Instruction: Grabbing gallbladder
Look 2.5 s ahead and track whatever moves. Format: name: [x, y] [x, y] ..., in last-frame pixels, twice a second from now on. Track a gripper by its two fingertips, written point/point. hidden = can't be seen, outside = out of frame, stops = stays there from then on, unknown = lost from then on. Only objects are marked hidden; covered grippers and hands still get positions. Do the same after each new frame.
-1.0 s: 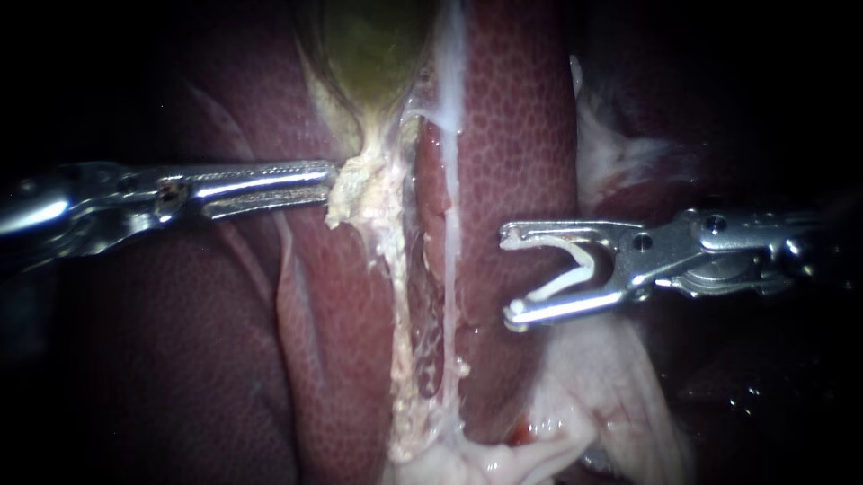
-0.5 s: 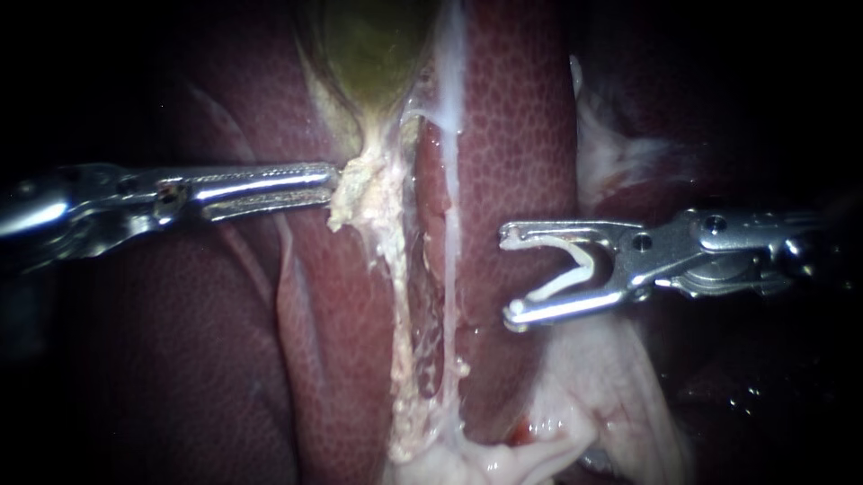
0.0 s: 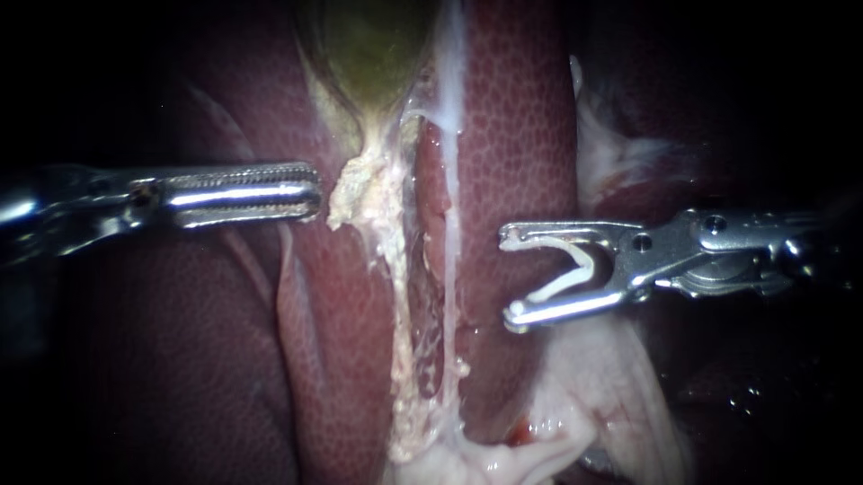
left gripper: [316, 172]/[320, 205] [289, 141]/[302, 234] [316, 158]/[327, 223] [343, 174]/[351, 212] [371, 190]/[376, 201] [328, 162]/[333, 173]

